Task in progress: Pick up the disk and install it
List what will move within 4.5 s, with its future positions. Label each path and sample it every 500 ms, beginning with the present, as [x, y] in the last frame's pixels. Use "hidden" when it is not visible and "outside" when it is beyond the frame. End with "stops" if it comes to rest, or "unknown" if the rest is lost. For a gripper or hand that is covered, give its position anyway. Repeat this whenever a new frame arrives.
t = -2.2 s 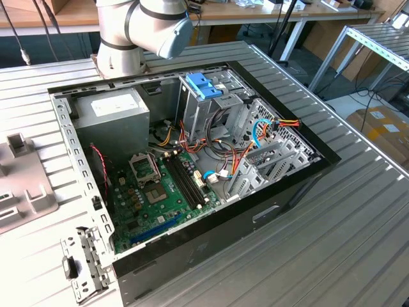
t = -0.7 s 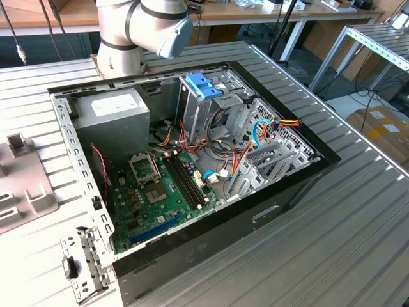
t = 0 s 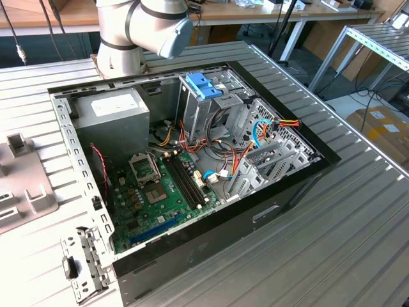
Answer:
hard disk in blue caddy: hidden hidden hidden hidden hidden hidden [0, 42] [1, 51] [8, 56] [15, 59]

